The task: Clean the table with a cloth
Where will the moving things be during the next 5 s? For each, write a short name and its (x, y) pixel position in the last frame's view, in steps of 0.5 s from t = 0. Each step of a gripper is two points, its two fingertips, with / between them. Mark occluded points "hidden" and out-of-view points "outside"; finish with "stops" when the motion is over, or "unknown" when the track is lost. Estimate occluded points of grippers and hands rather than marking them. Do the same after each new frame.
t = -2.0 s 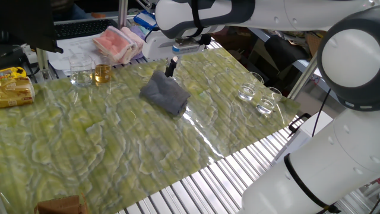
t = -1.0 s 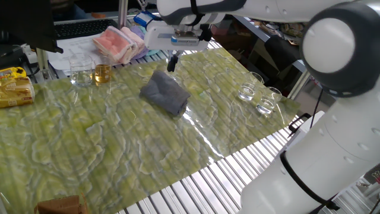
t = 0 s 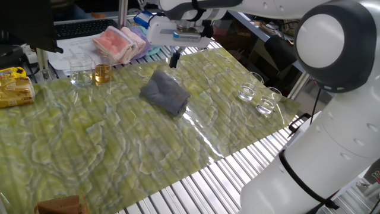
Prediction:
robot gripper: (171, 67)/(175, 68) (171, 67)/(175, 68) (171, 67)/(175, 68) (171, 67)/(174, 68) (170, 67)/(174, 67) (172, 66)/(176, 67) (175, 67)/(178, 67) (173, 71)/(176, 72) (171, 77)/(174, 77) (168, 79)/(175, 78) (165, 80)/(178, 78)

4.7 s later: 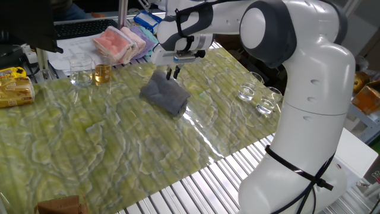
robot gripper: (167, 80)/(175, 78) (163, 80)/(179, 78) (161, 80)/(181, 78) (160, 83)/(180, 80) (160, 86)/(179, 82) (160, 88)/(177, 84) (160, 90)/(176, 86) (160, 92)/(174, 88) (162, 93)/(172, 89) stops

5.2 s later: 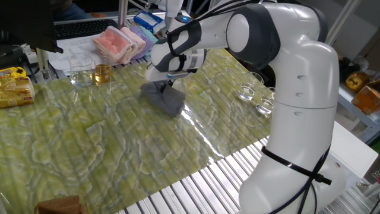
gray cloth: (164, 96) (153, 97) (147, 96) (144, 96) (143, 97) (143, 97) (139, 99) (131, 104) (125, 110) (125, 113) (126, 115)
robot gripper: (161, 93)/(169, 90) (149, 94)/(157, 92) (144, 93)/(153, 92) (140, 93)/(150, 92) (140, 93)/(149, 92) (140, 94)/(149, 92) (135, 95)/(144, 94) (127, 99)/(137, 97) (121, 105)/(131, 103) (122, 108)/(131, 105) (123, 109)/(132, 106)

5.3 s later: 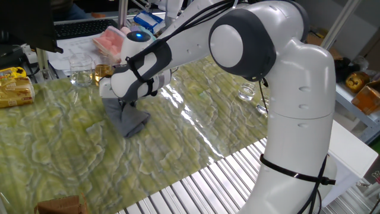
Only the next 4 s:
gray cloth: (126, 115) (129, 114) (139, 108) (146, 104) (145, 102) (137, 106) (128, 109) (129, 111) (137, 108)
robot gripper: (123, 109)/(132, 106) (126, 108)/(135, 105) (136, 104)/(145, 101) (144, 101)/(153, 98) (144, 99)/(152, 96) (134, 101)/(143, 99) (125, 104)/(134, 102) (126, 106)/(135, 104) (135, 104)/(144, 101)

